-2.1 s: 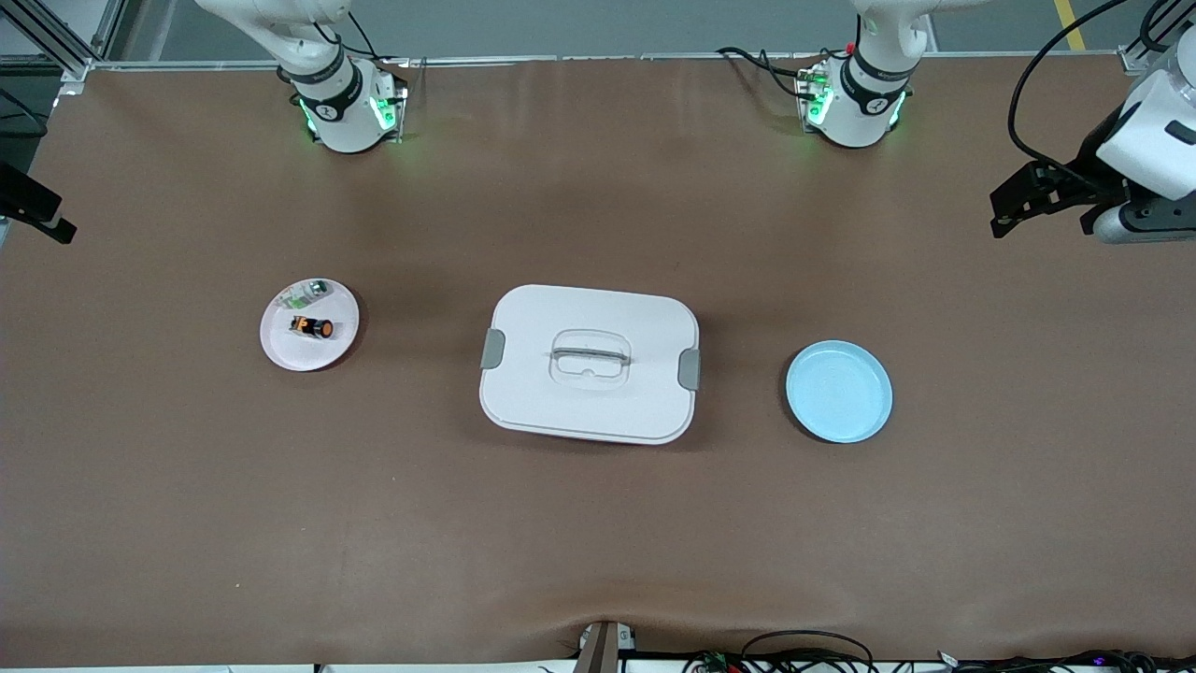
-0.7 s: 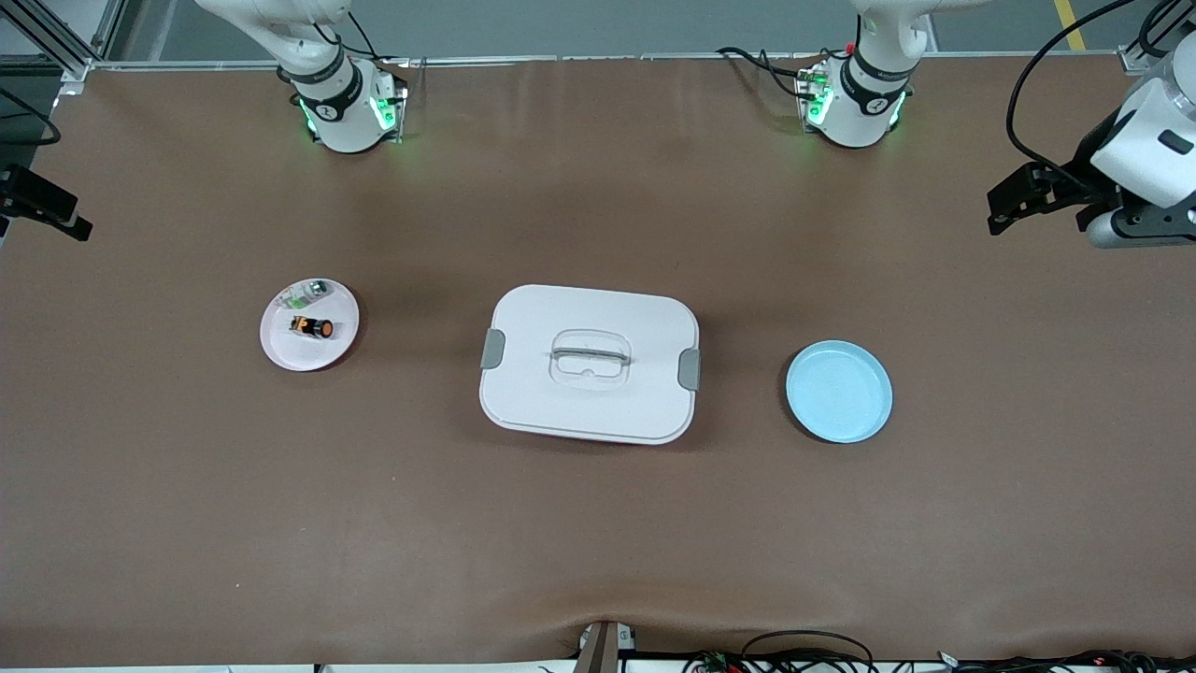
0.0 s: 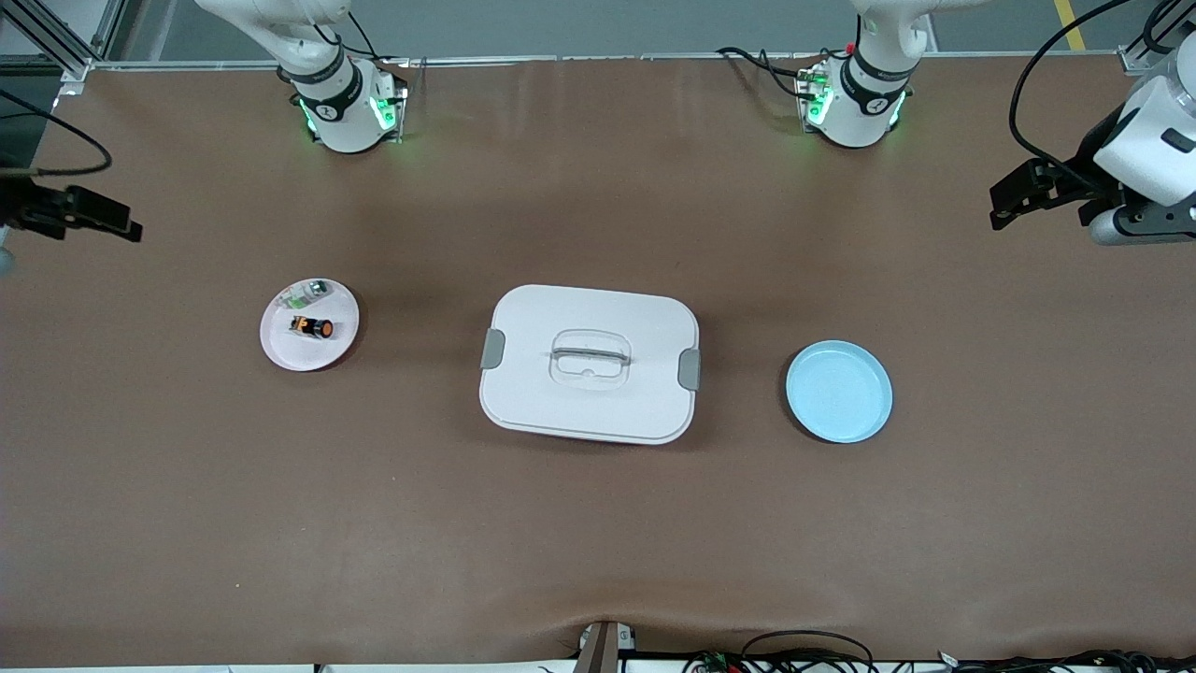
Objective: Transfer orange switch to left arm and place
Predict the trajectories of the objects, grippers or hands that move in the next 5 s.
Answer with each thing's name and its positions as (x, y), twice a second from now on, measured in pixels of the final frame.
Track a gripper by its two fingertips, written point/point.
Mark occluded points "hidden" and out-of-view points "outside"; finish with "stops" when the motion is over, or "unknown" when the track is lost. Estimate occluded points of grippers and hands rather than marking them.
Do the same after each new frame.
orange and black switch: (312, 327) (312, 327) (312, 327) (312, 327) (312, 327) (312, 327) (312, 327) (314, 327) (317, 326) (322, 324) (381, 303)
robot's left gripper: (997, 223)/(1078, 219) (999, 223)/(1080, 219) (995, 222)/(1076, 218) (982, 228)/(1062, 225) (986, 228)/(1066, 225) (990, 229)/(1071, 226) (988, 240)/(1068, 238) (962, 241)/(1042, 241) (946, 235)/(1025, 237) (909, 232)/(986, 239) (855, 230)/(927, 235)
robot's right gripper: (69, 233)/(139, 236) (154, 280)/(212, 283) (208, 297)/(260, 299) (246, 307)/(293, 310) (263, 323)/(308, 328) (276, 325)/(319, 331) (284, 322)/(326, 329) (290, 320)/(331, 328) (300, 319)/(331, 325) (303, 319)/(335, 324) (295, 290)/(332, 297)

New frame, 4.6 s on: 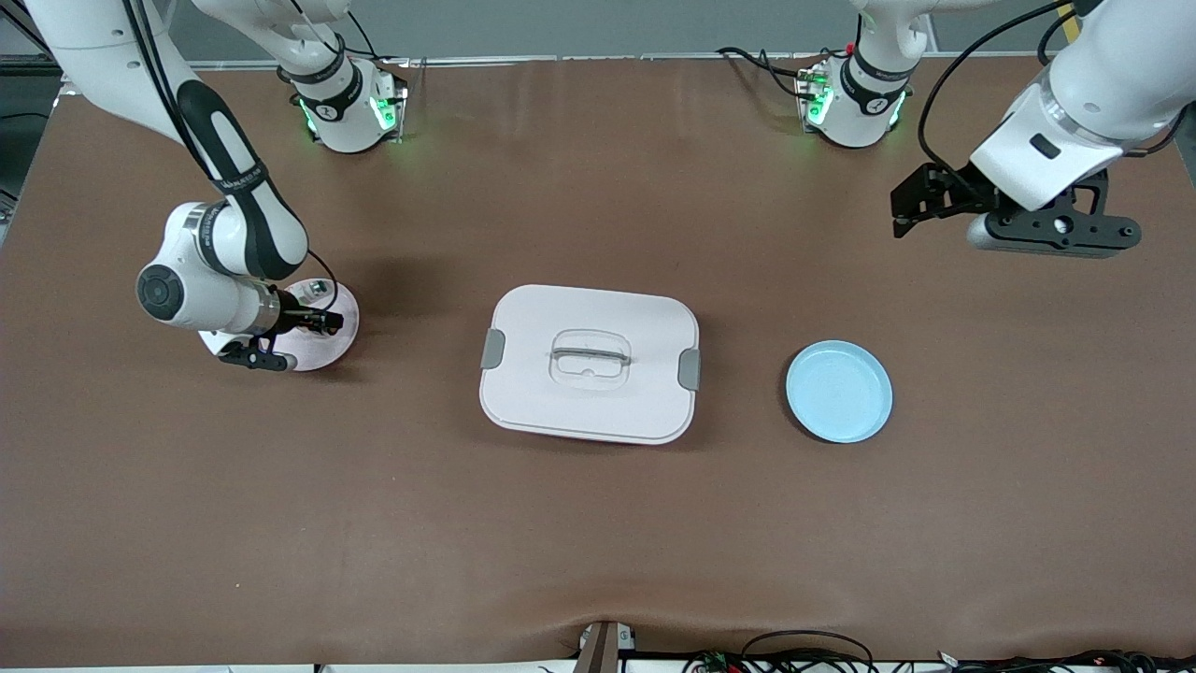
orange and black switch: (323, 323) (398, 297) (474, 271) (549, 245) (618, 248) (639, 247) (641, 247) (641, 247) (643, 247) (644, 251) (649, 260)
robot's left gripper: (898, 231)/(975, 238) (833, 225)/(903, 231) (743, 218)/(806, 229) (676, 198)/(736, 206) (646, 200)/(701, 206) (665, 208)/(714, 219) (660, 225)/(702, 243) (633, 245)/(674, 264) (621, 244)/(649, 258) (621, 247)/(642, 257) (628, 255)/(650, 266)
robot's right gripper: (304, 316)/(335, 321) (304, 274)/(342, 284) (407, 214)/(448, 234) (538, 212)/(569, 246) (633, 227)/(653, 268) (648, 230)/(667, 273) (649, 233)/(667, 275) (649, 234)/(667, 276) stops

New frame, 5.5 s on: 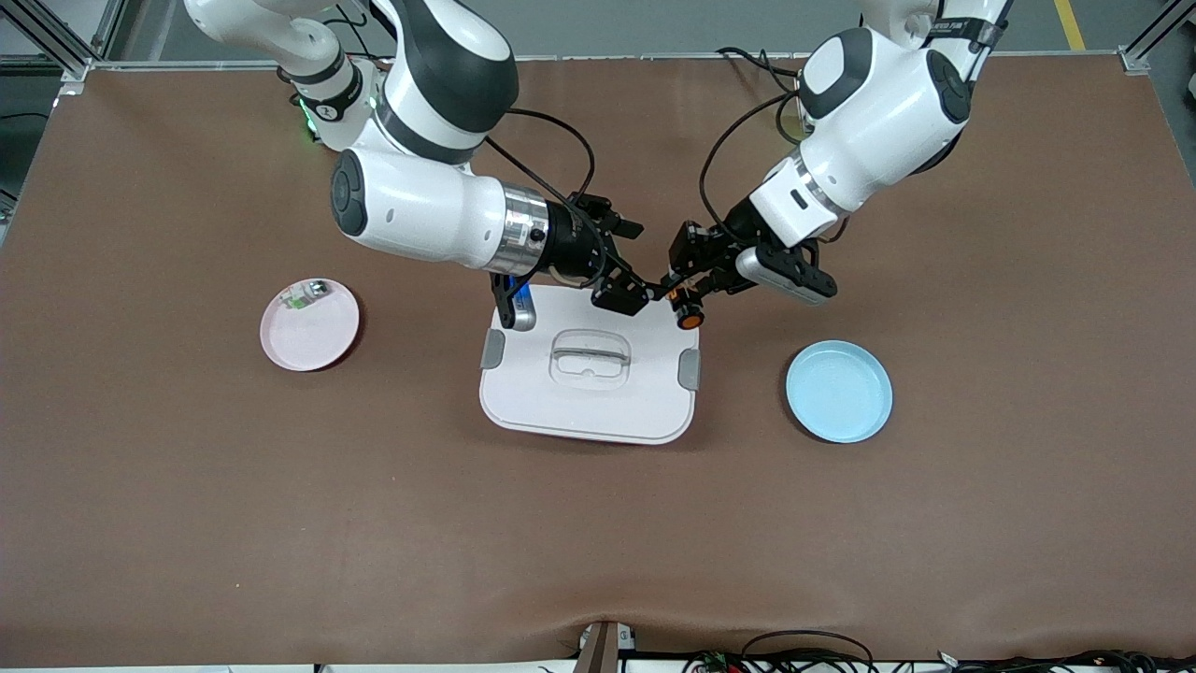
orange and black switch: (688, 310) (712, 333) (752, 347) (801, 364) (818, 374) (830, 382) (842, 390) (846, 395) stops
robot's left gripper: (664, 288)/(686, 297) (688, 309)/(711, 318) (732, 327)/(757, 335) (791, 342)/(816, 354) (840, 355)/(858, 374) (875, 366)/(883, 388) (859, 380)/(860, 401) (860, 389)/(860, 411) (865, 381)/(871, 429) (881, 390)/(915, 440) (890, 387)/(952, 419)
robot's right gripper: (640, 234)/(663, 291) (562, 226)/(596, 277) (451, 233)/(496, 261) (354, 244)/(413, 253) (217, 246)/(282, 245) (102, 245)/(169, 244) (41, 242)/(118, 244) stops

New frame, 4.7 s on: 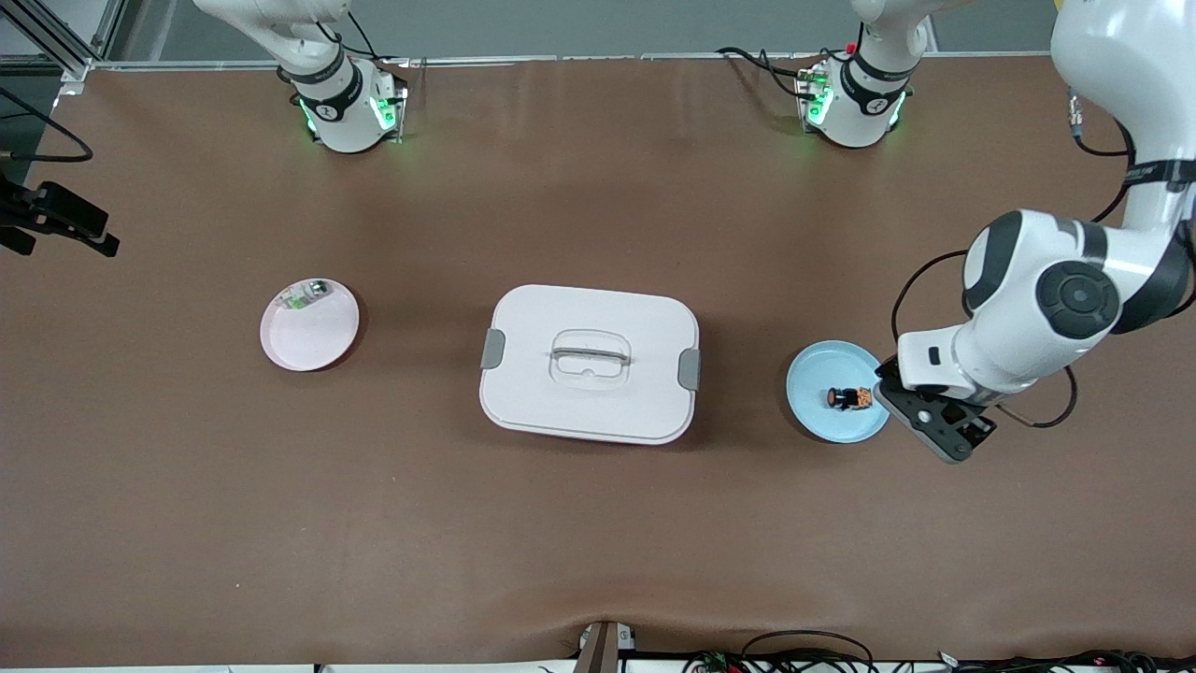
robot's left gripper: (886, 395)/(934, 439) (898, 383)/(966, 408) (912, 364)/(983, 369) (944, 345)/(1019, 340) (987, 272)/(1070, 263) (1045, 240)/(1130, 239) (1042, 224)/(1127, 226) (1046, 223)/(1132, 226) (1051, 220)/(1137, 218) (1048, 220)/(1133, 217) (1041, 220)/(1126, 217)

